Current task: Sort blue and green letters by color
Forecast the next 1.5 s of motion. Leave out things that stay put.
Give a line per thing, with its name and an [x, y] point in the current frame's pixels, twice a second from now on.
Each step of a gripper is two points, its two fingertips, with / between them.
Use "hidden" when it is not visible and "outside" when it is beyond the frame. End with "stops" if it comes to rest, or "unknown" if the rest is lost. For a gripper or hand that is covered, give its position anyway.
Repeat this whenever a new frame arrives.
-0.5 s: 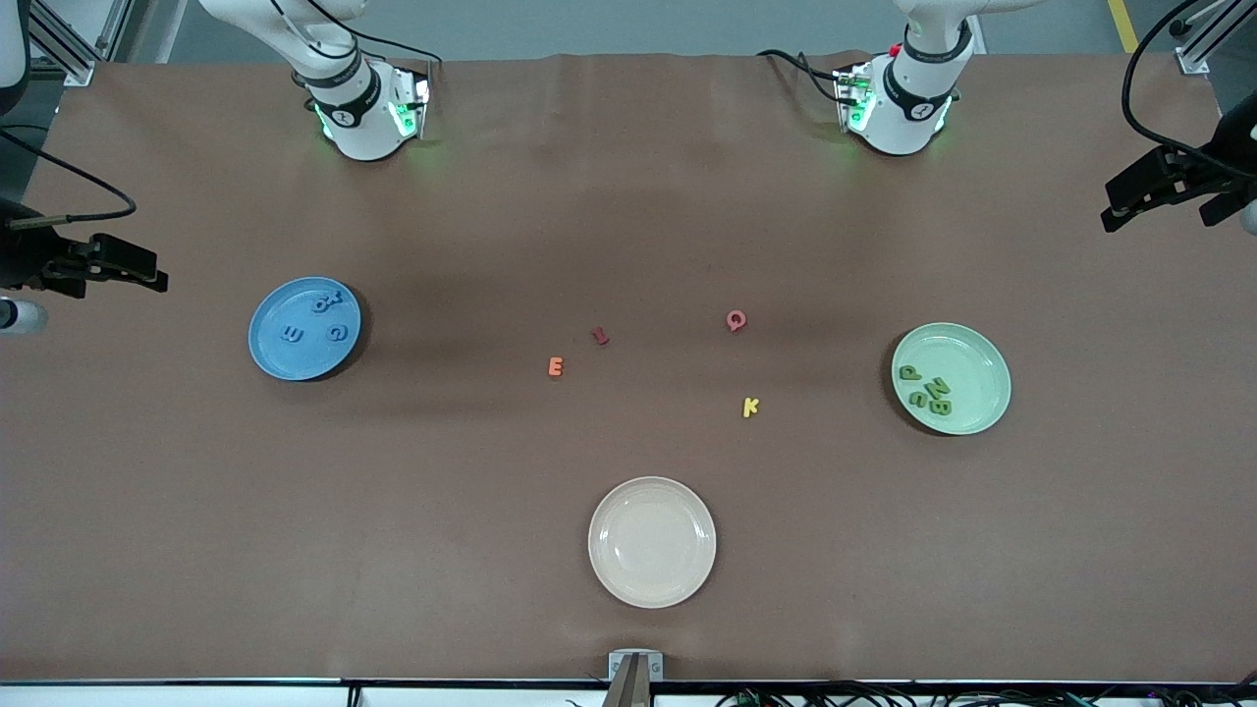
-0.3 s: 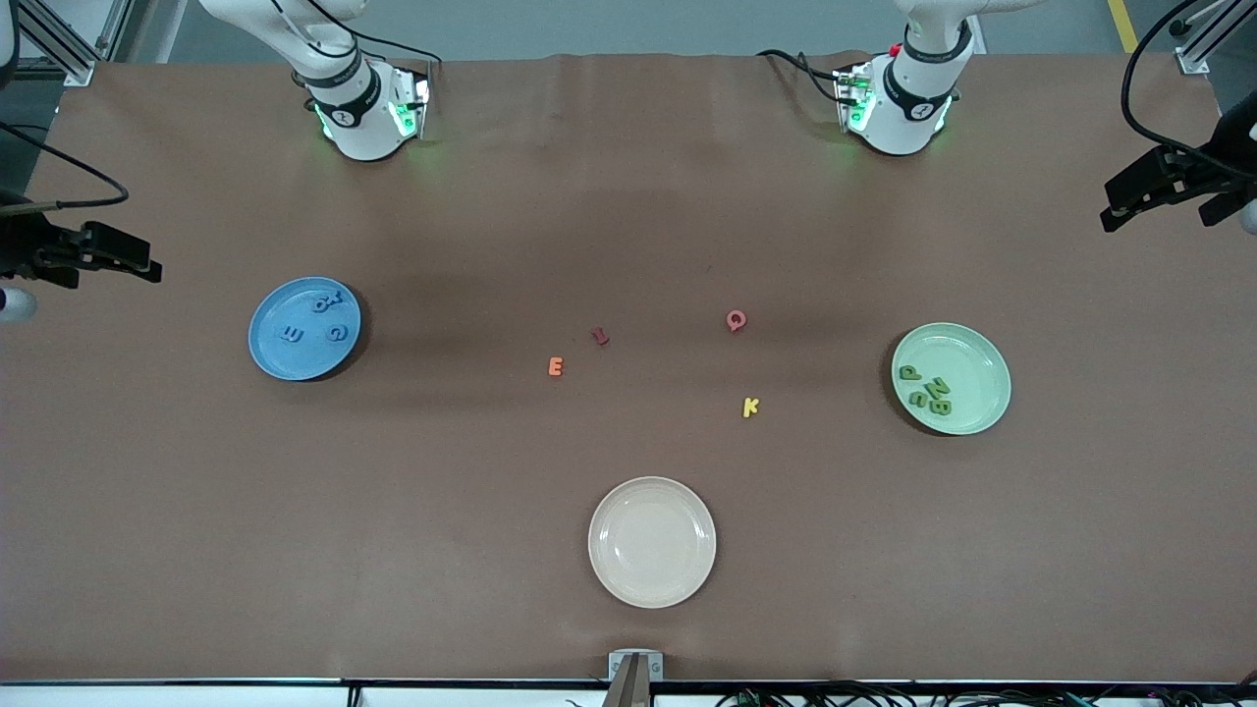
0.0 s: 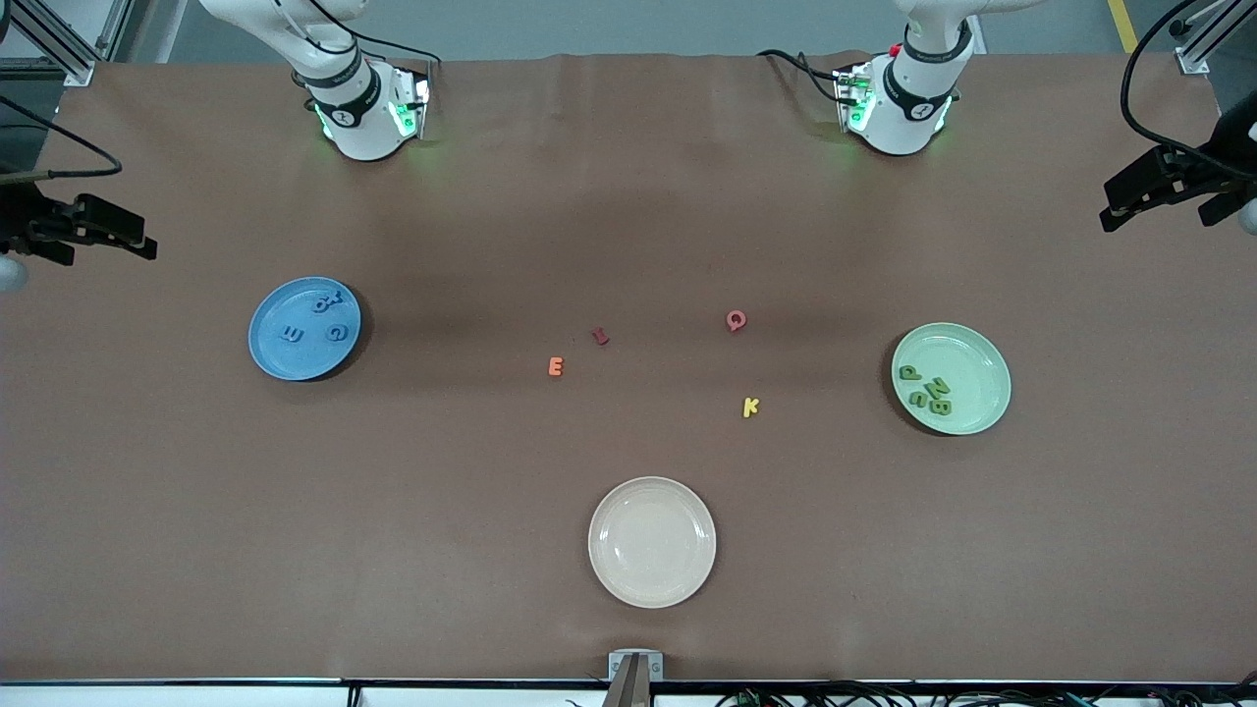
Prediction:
robot's right gripper: [76, 258]/[153, 252] [82, 230]/[158, 223] [90, 225]/[165, 218] [91, 223]/[166, 215]

